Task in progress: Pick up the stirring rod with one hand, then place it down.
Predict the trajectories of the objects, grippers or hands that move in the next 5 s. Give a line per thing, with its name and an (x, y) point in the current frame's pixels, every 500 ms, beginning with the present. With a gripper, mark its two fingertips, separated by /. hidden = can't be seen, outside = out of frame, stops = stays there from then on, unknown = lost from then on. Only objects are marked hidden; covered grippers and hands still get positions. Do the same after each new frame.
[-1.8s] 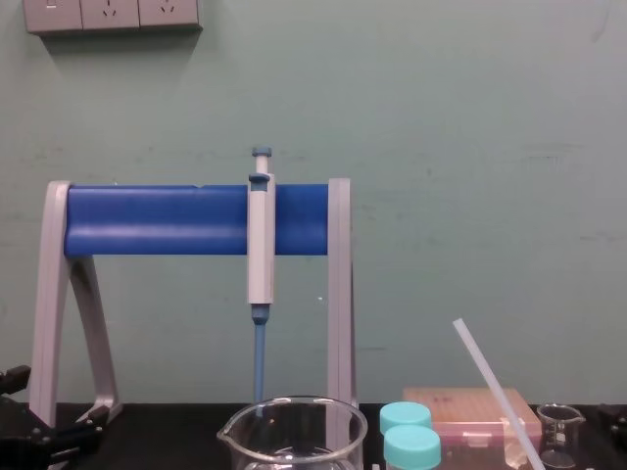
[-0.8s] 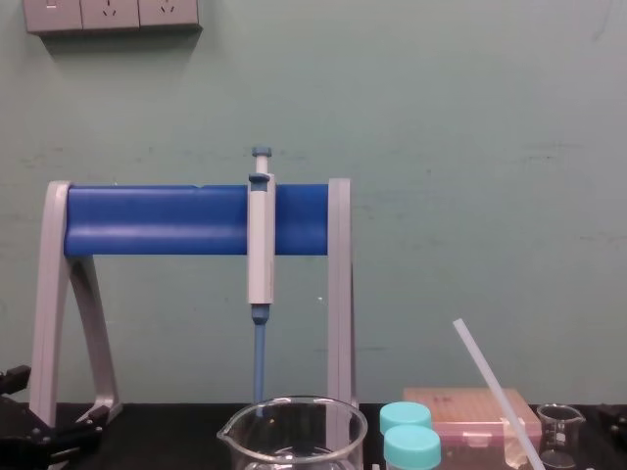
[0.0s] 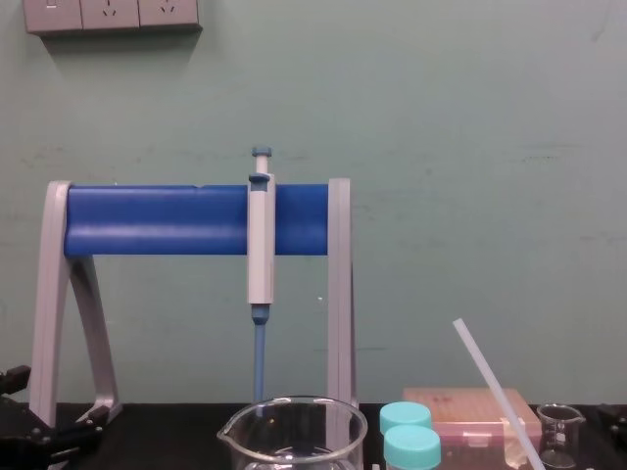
right black gripper: (601, 415)/(625, 378) (573, 369)/(619, 324) (545, 322)/(611, 269) (488, 324)/(555, 264) (445, 353)/(504, 295) (435, 369)/(492, 316) (435, 379)/(489, 331) (434, 387)/(487, 343) (437, 382)/(480, 345) (450, 372)/(470, 353) (457, 367)/(471, 353)

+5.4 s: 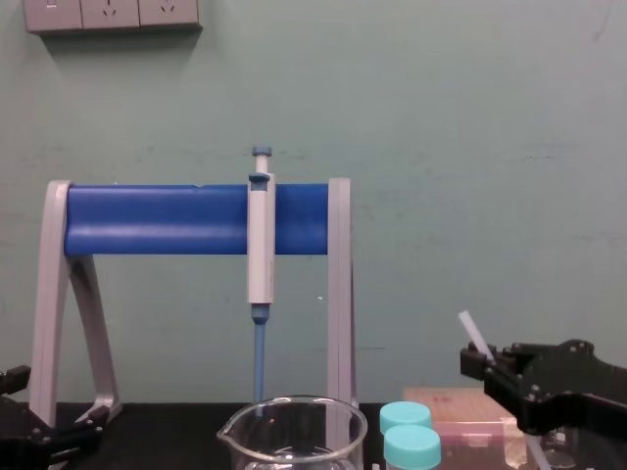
white stirring rod: (526, 430) (535, 364) (557, 293) (581, 273) (583, 279) stops
right black gripper: (462, 362)/(472, 353) (477, 287)/(487, 279) (507, 209)/(519, 201) (538, 186)/(551, 179) (539, 192)/(553, 184) stops

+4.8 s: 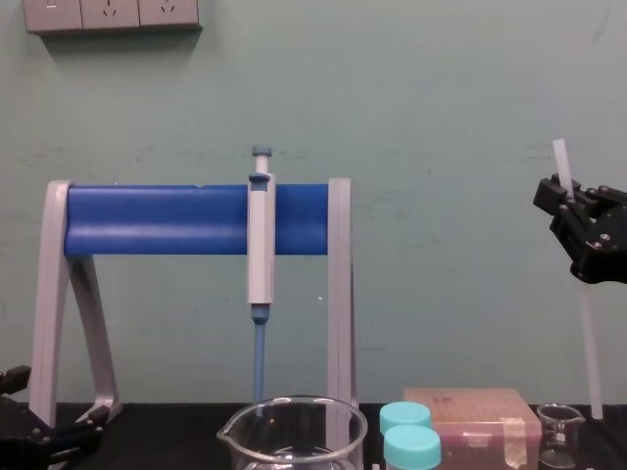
white stirring rod: (583, 280) (583, 280) (563, 307) (542, 347) (534, 386) (528, 419) (527, 425) (527, 430) stops
right black gripper: (538, 192)/(553, 184) (538, 192)/(553, 184) (515, 218)/(529, 210) (492, 259)/(505, 251) (479, 304)/(491, 295) (469, 340)/(481, 331) (467, 343)/(486, 329) (464, 346)/(491, 328) (461, 350)/(497, 326) (452, 357)/(508, 320) (483, 298)/(547, 261)

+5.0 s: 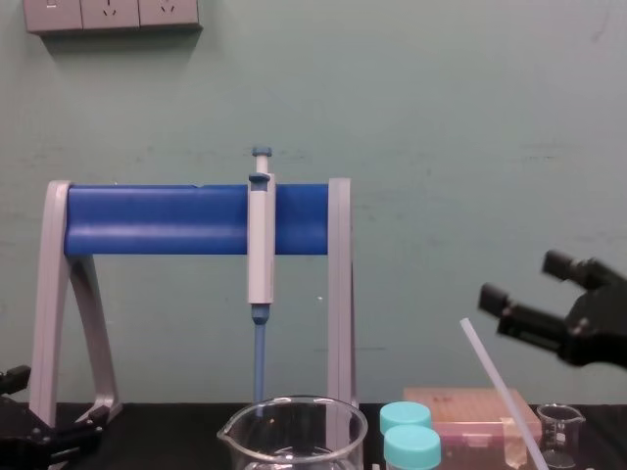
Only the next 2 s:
right black gripper: (483, 298)/(547, 261) (584, 303)/(625, 267) (611, 387)/(625, 353) (610, 381)/(625, 347) (610, 379)/(625, 345)

